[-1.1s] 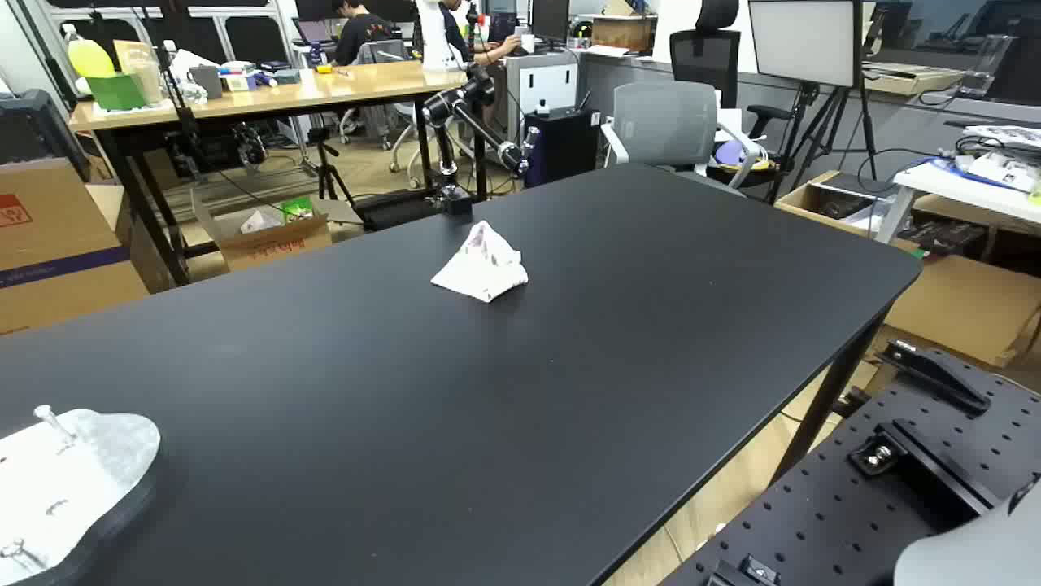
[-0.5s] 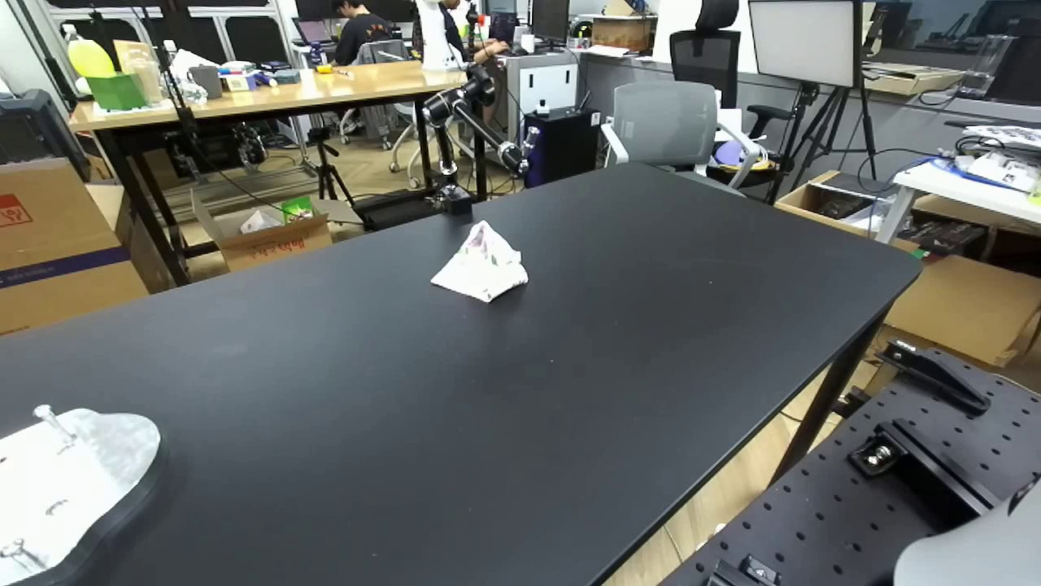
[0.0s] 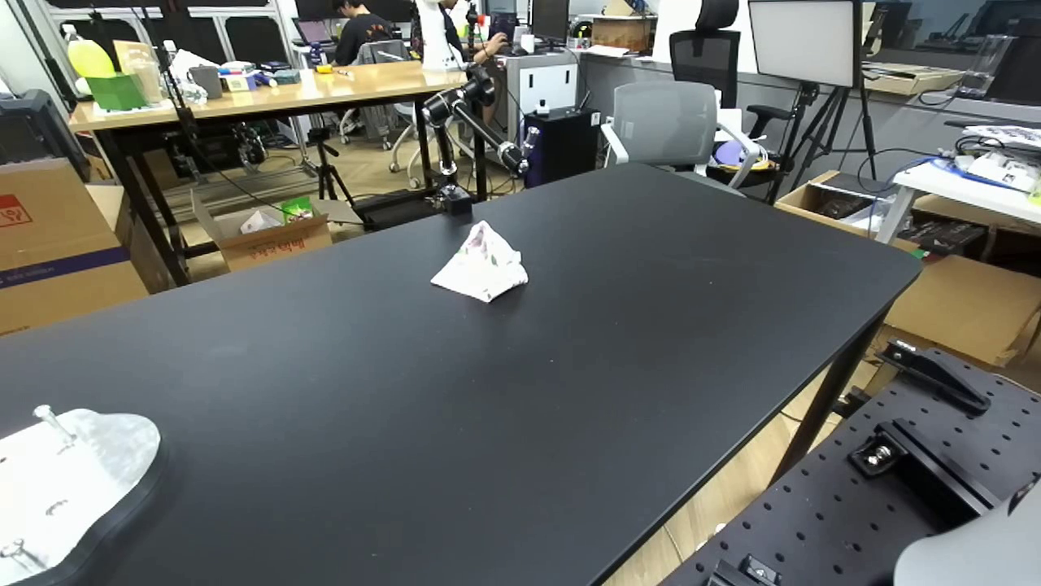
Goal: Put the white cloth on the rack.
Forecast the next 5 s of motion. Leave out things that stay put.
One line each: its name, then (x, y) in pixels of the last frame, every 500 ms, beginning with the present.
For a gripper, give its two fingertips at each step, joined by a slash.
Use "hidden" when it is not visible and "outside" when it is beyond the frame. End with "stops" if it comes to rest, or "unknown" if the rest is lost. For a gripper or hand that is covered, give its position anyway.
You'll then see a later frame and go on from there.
robot gripper: outside (649, 53)/(725, 50) (534, 158)/(623, 161) (521, 170)/(607, 173) (509, 181)/(590, 186) (500, 192)/(578, 197) (502, 198)/(579, 204) (521, 199)/(592, 201) (496, 211)/(564, 212) (470, 224)/(533, 226) (459, 237)/(508, 239)

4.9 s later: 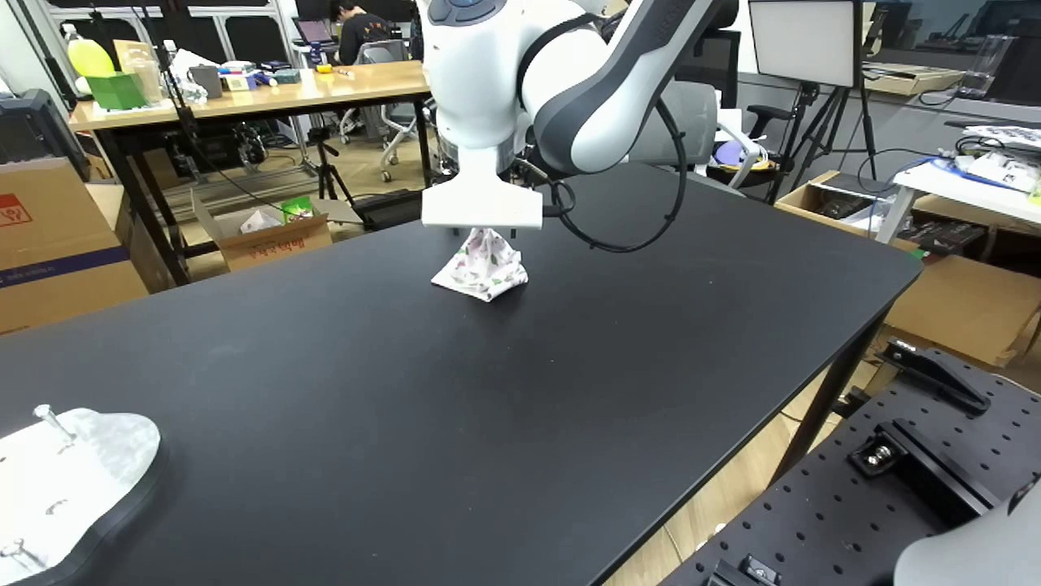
white floral cloth: (481, 265) (481, 266) (480, 259) (509, 199) (538, 139) (568, 88) (588, 84) (563, 110) (530, 148) (524, 158) (504, 168)
robot gripper: (455, 234)/(514, 238) (467, 240)/(492, 242) (468, 238)/(477, 238) outside outside outside outside (552, 25)/(562, 25) (516, 75)/(525, 75) (470, 105)/(481, 103) (447, 143)/(481, 132)

